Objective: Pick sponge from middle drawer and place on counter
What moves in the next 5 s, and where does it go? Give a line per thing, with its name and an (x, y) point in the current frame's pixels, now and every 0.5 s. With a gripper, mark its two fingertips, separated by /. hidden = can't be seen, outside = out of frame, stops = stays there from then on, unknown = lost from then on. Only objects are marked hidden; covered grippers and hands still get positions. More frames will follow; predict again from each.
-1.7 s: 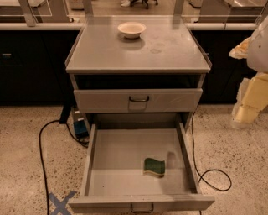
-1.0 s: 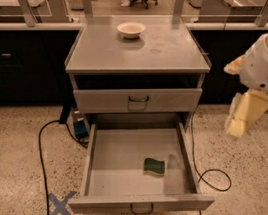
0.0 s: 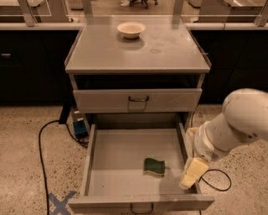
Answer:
robot gripper: (183, 187)/(188, 131) (172, 189)/(179, 136) (161, 190)/(169, 141) (150, 190)/(160, 145) (140, 185)/(153, 147) (143, 180)/(156, 146) (146, 180)/(160, 148) (147, 182)/(160, 151) (144, 183)/(157, 152) (142, 184)/(155, 153) (141, 185)/(154, 154)

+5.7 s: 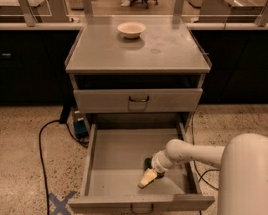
green and yellow sponge: (154, 167) (154, 167) (152, 167) (151, 166) (150, 166) (141, 145) (137, 133) (137, 122) (142, 104) (148, 78) (154, 53)
robot gripper: (140, 186)/(153, 156) (141, 181)/(152, 157) (143, 172)/(150, 160) (142, 170)/(149, 159) (140, 169)/(147, 158) (131, 149)/(137, 136) (126, 138)/(132, 124) (125, 127)/(131, 113) (131, 108)/(136, 94) (137, 83)/(141, 67) (143, 57)/(146, 40)

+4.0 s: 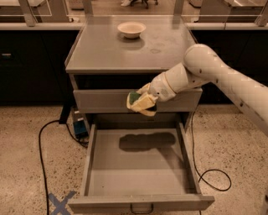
green and yellow sponge: (142, 104) (148, 78) (154, 53) (158, 36) (157, 37) (167, 37) (171, 36) (168, 37) (155, 42) (151, 46) (148, 50)
robot gripper: (131, 108)/(136, 94) (137, 83)/(141, 67) (143, 57)/(146, 40) (147, 41)/(150, 22) (147, 41)/(149, 23) (155, 42)/(159, 24) (159, 41)/(164, 25) (156, 42)/(162, 26) (145, 46)/(151, 31) (141, 51)/(147, 36) (138, 55)/(145, 40)

